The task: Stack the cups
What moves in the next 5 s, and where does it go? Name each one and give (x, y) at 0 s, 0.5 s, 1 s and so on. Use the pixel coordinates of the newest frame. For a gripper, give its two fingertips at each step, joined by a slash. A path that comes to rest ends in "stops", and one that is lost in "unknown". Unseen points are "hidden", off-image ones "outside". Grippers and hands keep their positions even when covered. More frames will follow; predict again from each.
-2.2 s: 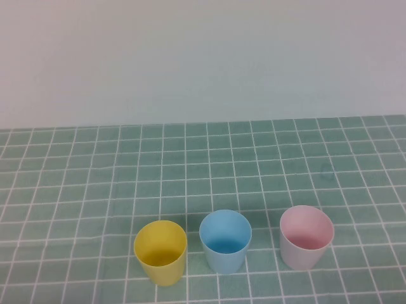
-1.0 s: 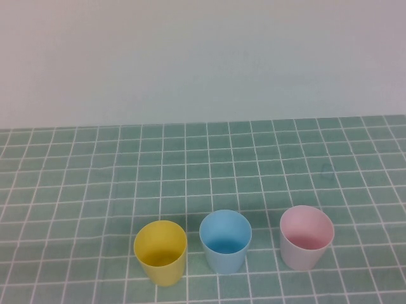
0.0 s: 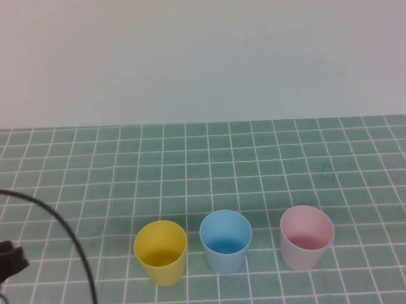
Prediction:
yellow cup: (161, 252) (161, 252) (161, 252) (161, 252) (158, 252) (168, 237) (216, 181) (223, 211) (222, 220) (224, 230) (225, 234)
robot's left gripper: (8, 245)/(8, 245) (117, 231)/(117, 231) (128, 217)/(141, 220) (130, 233)/(145, 237) (132, 250)/(147, 256) (137, 234)/(138, 235) (207, 180)/(207, 181) (209, 202)/(209, 202) (207, 210)/(208, 210) (186, 190)/(196, 196) (164, 101)/(165, 101)

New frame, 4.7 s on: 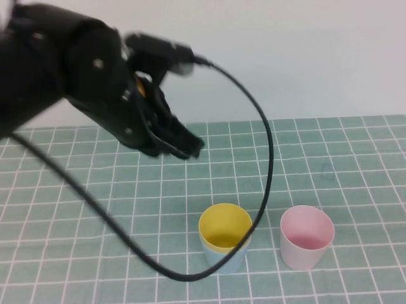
pink cup: (306, 237) (306, 237) (306, 237) (308, 235) (303, 193) (237, 194) (229, 219) (224, 227) stops
robot's left gripper: (177, 150)/(180, 152) (147, 129)/(147, 129) (117, 165)/(117, 165) (116, 193)/(116, 193) (120, 186)/(120, 186) (92, 168)/(92, 168) (92, 167)/(92, 167) (92, 166)/(92, 166) (93, 165)/(93, 165) (93, 165)/(93, 165) (75, 155)/(75, 155)
robot's right gripper: outside outside (317, 212)/(332, 203) (310, 231)/(321, 224) (316, 186)/(317, 186) (248, 172)/(249, 171) (239, 199)/(240, 198) (232, 203)/(240, 194) (241, 123)/(242, 123) (289, 115)/(290, 114) (341, 195)/(341, 195)

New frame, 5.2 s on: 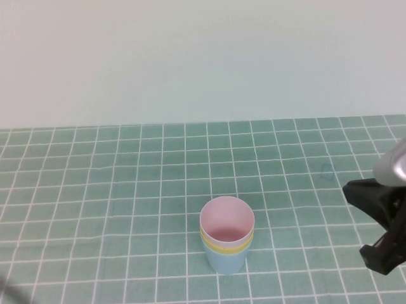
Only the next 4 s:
robot's left gripper: (10, 135)/(10, 135) outside outside outside outside stops
robot's right gripper: (346, 192)/(347, 192) outside outside outside outside outside stops

